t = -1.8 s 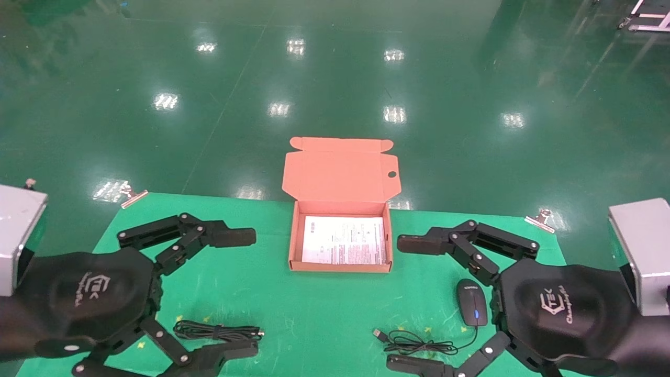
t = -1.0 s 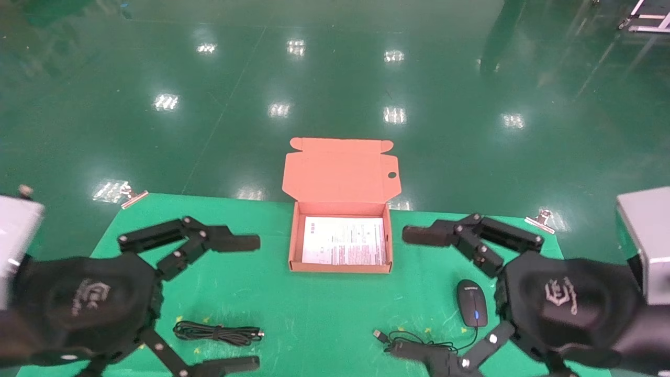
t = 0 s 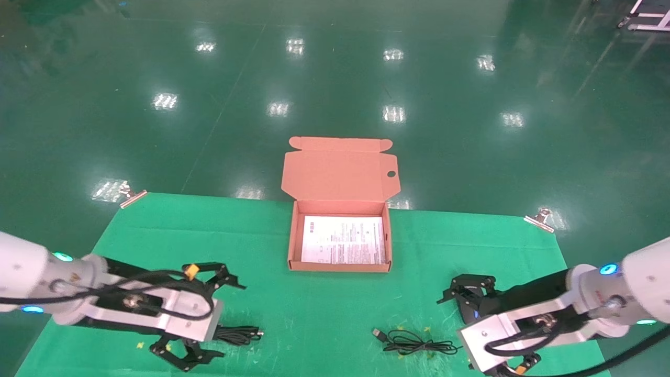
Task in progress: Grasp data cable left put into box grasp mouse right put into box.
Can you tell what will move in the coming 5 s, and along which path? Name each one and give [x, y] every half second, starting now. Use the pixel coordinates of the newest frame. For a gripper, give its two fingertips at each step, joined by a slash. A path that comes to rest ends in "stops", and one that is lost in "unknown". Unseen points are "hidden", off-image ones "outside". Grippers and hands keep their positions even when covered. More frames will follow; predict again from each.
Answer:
black coiled data cable: [218, 332] [218, 332] [218, 332] [218, 332] [218, 331] [219, 331] [220, 330] [214, 317] [222, 234] [244, 147] [246, 129]
black wired mouse: [471, 303] [471, 303] [471, 303] [471, 303] [471, 303] [471, 303] [471, 303] [471, 296] [439, 240] [382, 154] [352, 130]
robot's left gripper: [224, 361]/[242, 307] [209, 355]/[226, 309] [212, 356]/[223, 312] [211, 359]/[219, 317] [211, 354]/[218, 314] [213, 351]/[220, 317] [217, 343]/[220, 326] [216, 331]/[217, 325] [221, 244]/[222, 239] [246, 156]/[245, 150] [247, 133]/[247, 128]
robot's right gripper: [462, 370]/[436, 317] [458, 359]/[437, 314] [447, 369]/[430, 324] [444, 373]/[428, 330] [444, 370]/[429, 329] [442, 366]/[429, 333] [437, 358]/[431, 341] [439, 339]/[438, 335] [442, 221]/[442, 218] [371, 86]/[372, 83] [344, 63]/[344, 60]

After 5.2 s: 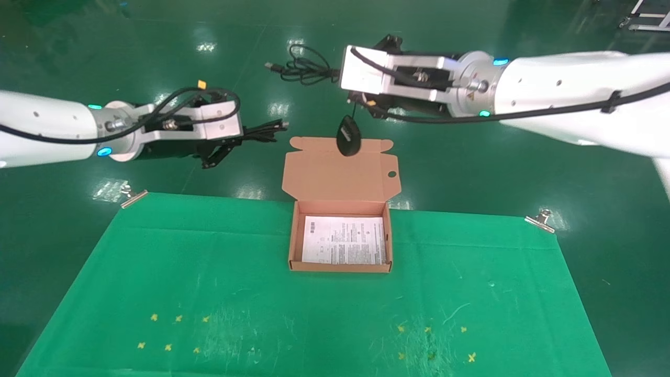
black coiled data cable: [241, 134] [209, 158] [182, 173] [188, 174] [215, 182] [241, 190] [290, 209] [333, 226] [336, 229] stops
black wired mouse: [349, 136] [349, 191] [319, 224] [333, 245] [333, 247] [334, 249] stops
robot's left gripper: [238, 141]/[238, 136] [205, 169]/[205, 164] [177, 184]/[176, 179] [176, 184]/[175, 179] [176, 184]/[176, 179] [214, 195]/[214, 190] [287, 214]/[287, 210] [329, 226]/[330, 221] [332, 228]/[332, 222] [314, 201]/[313, 185] [301, 203]/[295, 172]
robot's right gripper: [341, 77]/[342, 74] [333, 136]/[334, 133] [311, 177]/[311, 174] [337, 206]/[338, 204] [353, 230]/[354, 228] [358, 225]/[359, 221] [405, 199]/[412, 183] [444, 194]/[458, 161] [448, 198]/[465, 158] [455, 182]/[472, 140] [461, 186]/[476, 142]

